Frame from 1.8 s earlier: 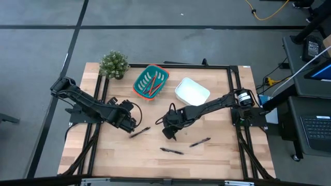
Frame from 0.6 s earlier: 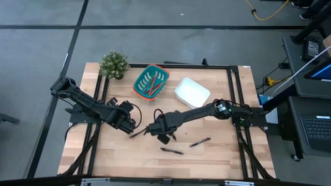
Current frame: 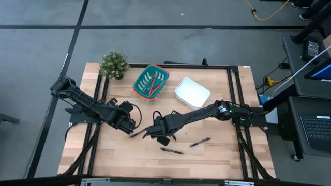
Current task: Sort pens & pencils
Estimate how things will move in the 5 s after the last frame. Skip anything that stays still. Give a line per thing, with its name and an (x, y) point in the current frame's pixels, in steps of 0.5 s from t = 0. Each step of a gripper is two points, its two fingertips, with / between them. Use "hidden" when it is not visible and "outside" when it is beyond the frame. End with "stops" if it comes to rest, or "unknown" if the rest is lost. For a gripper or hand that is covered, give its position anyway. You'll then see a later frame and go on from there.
black pen: (172, 131) (172, 131) (172, 131) (172, 131) (172, 131) (172, 131) (172, 131) (175, 129) (175, 119) (176, 107) (185, 97)
robot's right gripper: (168, 129)/(170, 127) (164, 131)/(165, 128) (164, 131)/(165, 128) (171, 127)/(173, 125) (169, 128)/(171, 127) (168, 129)/(170, 127) (170, 130)/(172, 128) (171, 129)/(171, 129) (174, 119)/(174, 118) (174, 105)/(174, 104) (182, 95)/(182, 95)

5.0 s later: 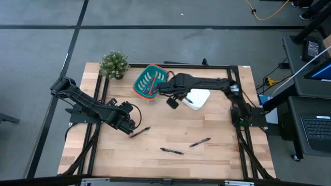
black pen: (185, 97) (195, 95) (195, 94) (191, 98) stops
robot's right gripper: (182, 95)/(182, 95) (192, 93)/(193, 92) (192, 93)/(192, 92) (193, 93)/(196, 90) (191, 116)/(193, 114) (203, 138)/(203, 135) (200, 146)/(200, 143) (200, 148)/(199, 145) (200, 146)/(199, 143) (199, 147)/(198, 144) (193, 155)/(193, 152)

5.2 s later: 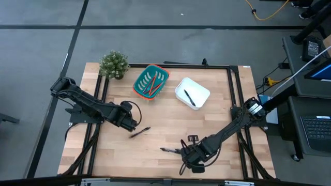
black pen: hidden hidden hidden hidden hidden hidden hidden (193, 148) (194, 145) (196, 131) (190, 108)
robot's right gripper: (191, 157)/(190, 154) (190, 157)/(190, 154) (189, 158)/(189, 155) (192, 154)/(192, 151) (190, 151)/(192, 147) (189, 151)/(192, 147) (192, 147)/(195, 144) (191, 148)/(194, 146) (193, 146)/(193, 146) (197, 129)/(197, 128) (189, 107)/(190, 106)

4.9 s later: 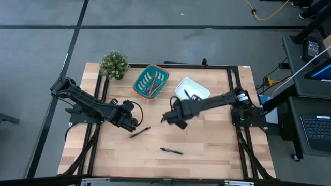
black pen: (190, 111) (190, 98) (191, 92) (191, 92) (191, 92) (192, 93) (193, 95) (194, 94) (195, 91) stops
robot's right gripper: (189, 111)/(190, 111) (189, 97)/(189, 96) (189, 92)/(189, 91) (190, 93)/(190, 92) (190, 91)/(190, 90) (192, 93)/(193, 92) (192, 95)/(192, 94) (194, 95)/(196, 92) (182, 118)/(184, 114) (179, 154)/(179, 149) (175, 155)/(174, 151)

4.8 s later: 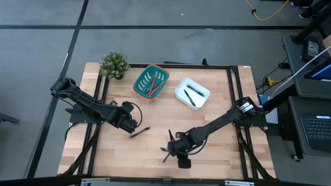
black pen: (172, 151) (172, 151) hidden hidden hidden hidden (178, 147) (178, 147) (178, 147) (179, 147) (181, 143)
robot's right gripper: (178, 157)/(177, 152) (171, 155)/(171, 151) (170, 155)/(170, 151) (170, 155)/(170, 151) (170, 151)/(171, 147) (172, 148)/(174, 145) (174, 148)/(176, 146) (175, 148)/(178, 145) (176, 148)/(179, 146) (178, 147)/(179, 146) (179, 143)/(180, 142)

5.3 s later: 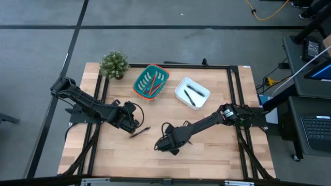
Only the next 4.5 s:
black pen: (184, 138) (188, 120) (193, 102) (194, 96) (194, 93) (192, 92) stops
robot's left gripper: (131, 112)/(132, 113) (131, 113)/(132, 114) (131, 113)/(132, 114) (131, 112)/(132, 113) (131, 112)/(132, 113) (131, 112)/(132, 113) (131, 112)/(132, 113) (132, 112)/(133, 113) (143, 137)/(144, 138) (141, 138)/(142, 140)
robot's right gripper: (182, 137)/(182, 136) (179, 116)/(179, 116) (188, 103)/(188, 102) (193, 93)/(193, 93) (192, 91)/(192, 90) (190, 92)/(190, 91) (190, 93)/(191, 90) (184, 95)/(185, 92) (185, 114)/(187, 110) (185, 118)/(187, 114)

